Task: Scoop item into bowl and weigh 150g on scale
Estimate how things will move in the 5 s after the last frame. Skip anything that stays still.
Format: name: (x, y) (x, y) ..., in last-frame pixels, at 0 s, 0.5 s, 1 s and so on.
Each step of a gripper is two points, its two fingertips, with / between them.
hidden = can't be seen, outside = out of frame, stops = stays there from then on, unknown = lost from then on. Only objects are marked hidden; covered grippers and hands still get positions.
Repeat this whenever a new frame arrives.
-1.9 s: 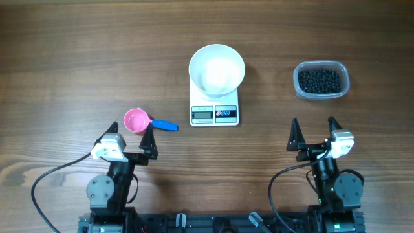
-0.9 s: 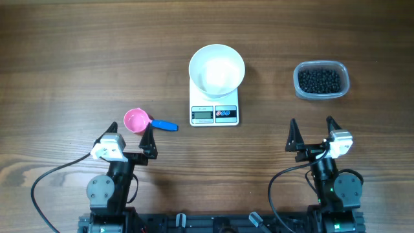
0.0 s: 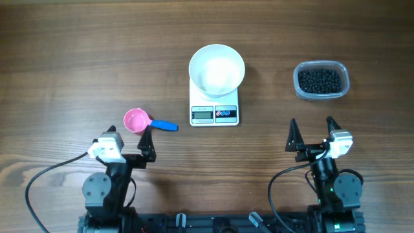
pink scoop with blue handle: (146, 122) (146, 122) (146, 122) (146, 122) (146, 122) (146, 122) (146, 122) (147, 119) (151, 114) (153, 110) (158, 109)
robot's left gripper: (115, 126)/(148, 127) (110, 126)/(143, 123) (109, 120)/(140, 107) (137, 121)/(163, 110) (124, 140)/(147, 116) (123, 141)/(134, 117) (131, 137)/(136, 126) (135, 130)/(135, 130) (140, 124)/(140, 124) (140, 116)/(140, 116) (148, 116)/(148, 116)
robot's right gripper: (293, 120)/(327, 117) (293, 120)/(327, 117) (293, 120)/(327, 117) (293, 120)/(327, 117) (293, 120)/(327, 117) (293, 120)/(327, 117) (293, 120)/(327, 117) (293, 120)/(327, 117) (293, 120)/(327, 117) (292, 119)/(317, 119) (280, 126)/(290, 125)

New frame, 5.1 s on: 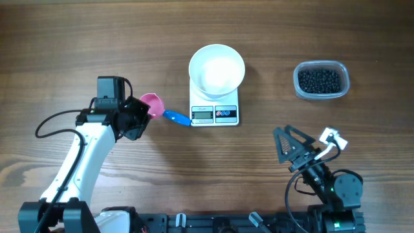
pink scoop with blue handle: (160, 109) (169, 112) (188, 116) (204, 120) (209, 122) (208, 123) stops
robot's left gripper: (149, 117)/(149, 117) (151, 118)/(151, 117) (176, 122)/(176, 122) (196, 126)/(196, 126) (197, 127)/(197, 127) (196, 129)/(196, 129) (195, 130)/(195, 130) (194, 132)/(196, 129) (188, 141)/(201, 118) (173, 130)/(193, 108) (167, 133)/(189, 112)
robot's right gripper: (275, 129)/(286, 126) (252, 136)/(261, 135) (221, 145)/(230, 139) (215, 131)/(221, 130) (217, 130)/(219, 130) (217, 130)/(219, 130) (218, 130)/(218, 130) (218, 130)/(218, 130) (218, 130)/(218, 130) (217, 133)/(218, 133) (222, 131)/(222, 131)

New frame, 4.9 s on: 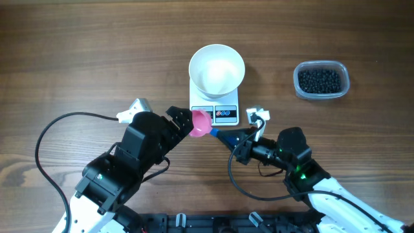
pink scoop with blue handle: (208, 128) (215, 118) (229, 104) (260, 86) (281, 77) (292, 72) (299, 70) (298, 71) stops
robot's left gripper: (167, 133)/(189, 112) (165, 132)/(187, 111) (164, 133)/(187, 112) (172, 126)/(179, 120) (179, 117)/(179, 117) (199, 120)/(199, 120) (221, 116)/(221, 116) (218, 112)/(218, 112) stops
robot's right gripper: (219, 133)/(219, 133) (226, 124)/(227, 124) (241, 113)/(241, 113) (270, 98)/(270, 98) (290, 91)/(291, 91) (301, 86)/(302, 86) (305, 85)/(306, 85) stops

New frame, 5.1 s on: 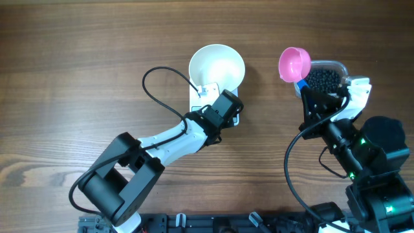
pink scoop with blue handle: (298, 73) (298, 72) (292, 60) (291, 54) (291, 54) (291, 55) (291, 55) (291, 55) (290, 56) (287, 60) (287, 46)
robot's left gripper: (219, 112)/(219, 112) (217, 105)/(217, 105) (206, 108)/(206, 108) (224, 116)/(224, 116) (221, 114)/(221, 114) (217, 111)/(217, 111) (218, 111)/(218, 111) (219, 112)/(219, 112) (218, 111)/(218, 110) (126, 89)/(146, 72) (100, 95)/(122, 67)
robot's right gripper: (304, 88)/(305, 88) (305, 87)/(306, 87) (297, 72)/(297, 72) (296, 68)/(297, 68) (296, 68)/(297, 68) (296, 68)/(297, 68) (296, 68)/(297, 68) (296, 68)/(297, 68) (296, 68)/(296, 68) (288, 75)/(289, 75) (300, 47)/(300, 47)

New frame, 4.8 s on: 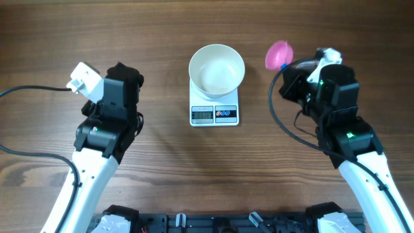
pink scoop with blue handle: (283, 60) (293, 26) (290, 11) (284, 7) (280, 10) (277, 14) (272, 23) stops
robot's left gripper: (97, 96)/(120, 68) (110, 75)/(141, 57) (115, 110)/(153, 111) (121, 107)/(157, 110) (123, 114)/(158, 115) (124, 119)/(158, 120) (124, 122)/(159, 122) (138, 136)/(171, 155) (134, 125)/(166, 146) stops
robot's right gripper: (287, 68)/(287, 68) (300, 32)/(300, 32) (288, 32)/(288, 32) (292, 14)/(293, 14) (289, 16)/(290, 16) (282, 28)/(283, 28) (277, 37)/(278, 37) stops

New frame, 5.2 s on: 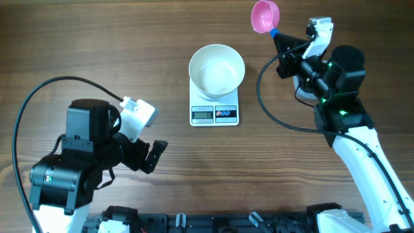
pink scoop with blue handle: (270, 23) (273, 23) (296, 21) (305, 36) (305, 19) (308, 1) (304, 9) (299, 25) (308, 44) (323, 70) (338, 73)
robot's right gripper: (277, 36)/(277, 36) (281, 37)/(282, 37) (301, 35)/(302, 35) (309, 47)/(309, 47) (309, 28)/(310, 28) (313, 1)/(313, 1) (310, 15)/(310, 14) (301, 26)/(302, 26) (315, 47)/(316, 47) (322, 64)/(323, 64) (339, 66)/(339, 66)

